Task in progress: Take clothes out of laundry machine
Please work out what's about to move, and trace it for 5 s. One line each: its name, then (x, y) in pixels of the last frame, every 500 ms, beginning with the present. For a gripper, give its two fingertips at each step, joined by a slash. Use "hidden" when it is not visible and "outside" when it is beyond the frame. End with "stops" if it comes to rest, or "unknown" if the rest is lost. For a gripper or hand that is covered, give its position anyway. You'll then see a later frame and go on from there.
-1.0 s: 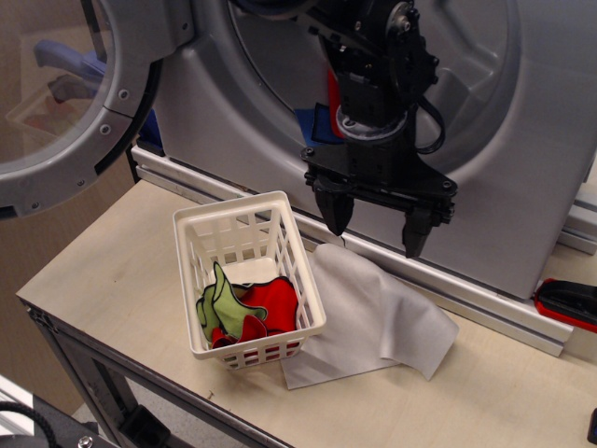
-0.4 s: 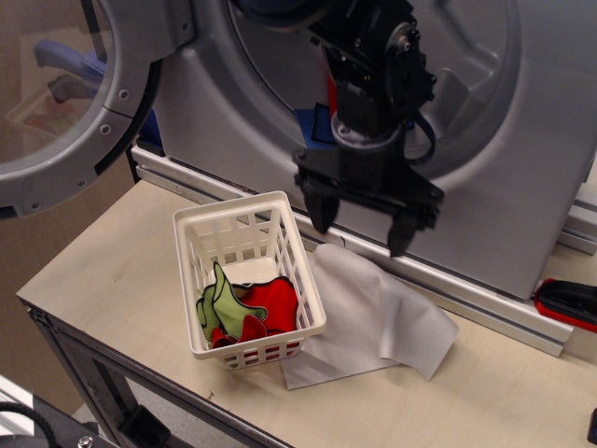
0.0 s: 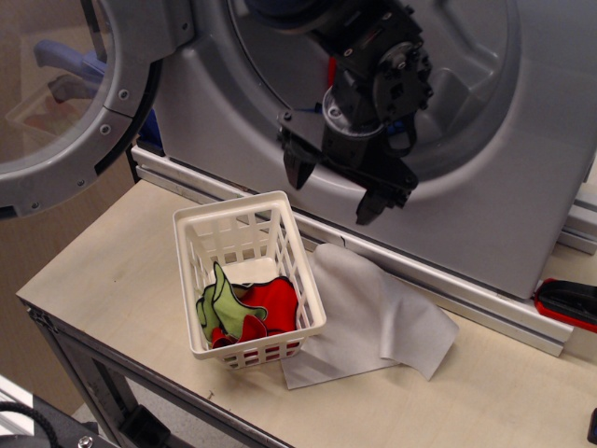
red cloth: (352, 107) (352, 109) (353, 111) (352, 113) (352, 111) (355, 102) (339, 110) (306, 102) (266, 154) (236, 215) (237, 244)
blue cloth: (343, 128) (343, 128) (343, 128) (341, 126) (343, 122) (351, 115) (337, 131) (303, 139) (264, 201) (234, 260) (229, 278)
black robot gripper: (297, 189)/(361, 224) (308, 152)/(372, 182) (319, 115)/(384, 141) (321, 111)/(384, 133) (325, 120)/(378, 137) (343, 114)/(373, 126) (332, 133)/(354, 140) (305, 145)/(323, 151) (269, 207)/(288, 215) (240, 259)/(264, 266) (235, 270)/(274, 279)

